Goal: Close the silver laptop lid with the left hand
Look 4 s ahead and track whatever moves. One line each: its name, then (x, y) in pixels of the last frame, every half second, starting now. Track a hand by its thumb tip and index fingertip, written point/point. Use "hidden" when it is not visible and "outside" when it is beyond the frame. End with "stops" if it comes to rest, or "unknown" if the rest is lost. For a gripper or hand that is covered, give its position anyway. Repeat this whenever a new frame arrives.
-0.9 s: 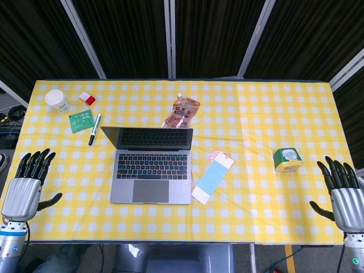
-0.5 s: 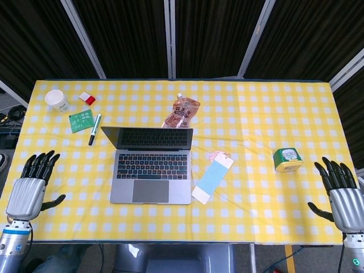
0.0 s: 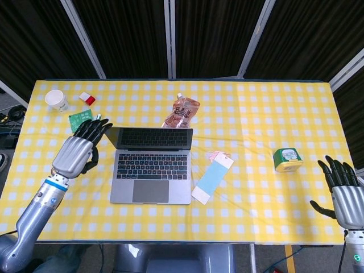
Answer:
silver laptop: (151, 165) (151, 166) (151, 169) (151, 174) stops
left robot hand: (94, 148)/(112, 124) (123, 135)/(142, 115) (129, 143)/(144, 134) (127, 155)/(142, 148) (131, 176)/(147, 173) (138, 189)/(152, 191) (141, 193)/(153, 197) (139, 191)/(151, 189) (132, 179)/(144, 154)

